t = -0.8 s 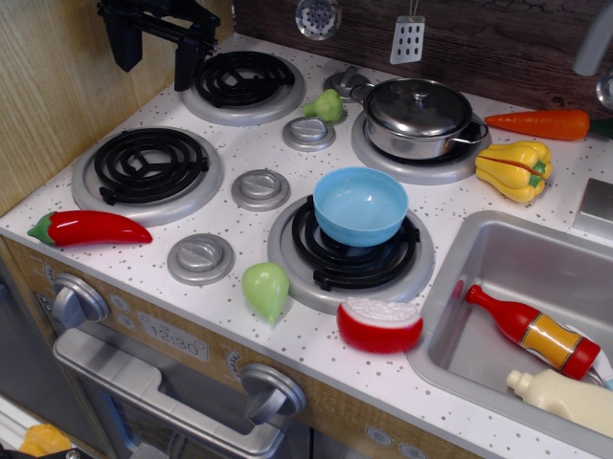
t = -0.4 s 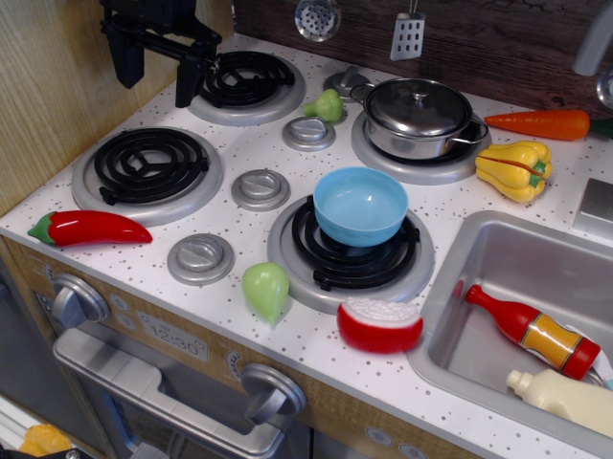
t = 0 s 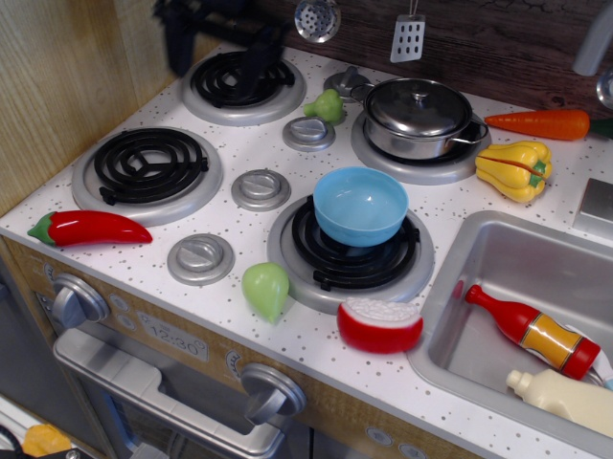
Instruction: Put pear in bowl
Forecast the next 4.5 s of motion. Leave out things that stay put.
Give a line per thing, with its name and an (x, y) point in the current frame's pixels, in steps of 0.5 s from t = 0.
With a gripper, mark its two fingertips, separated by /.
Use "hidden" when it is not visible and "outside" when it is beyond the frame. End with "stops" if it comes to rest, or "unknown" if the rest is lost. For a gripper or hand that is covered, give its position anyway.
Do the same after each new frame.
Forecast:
green toy pear: (265, 291) (265, 291) (265, 291) (265, 291) (262, 291) (244, 281) (251, 282) (286, 171) (317, 143) (354, 189)
black robot gripper: (178, 75)/(244, 93) (234, 131)/(308, 148) (264, 207)/(340, 218) (243, 255)/(315, 264) (213, 284)/(285, 289) (209, 292)/(271, 292) (217, 294)/(279, 295) (251, 187)/(315, 189) (283, 160)/(346, 163) (294, 158)/(362, 161)

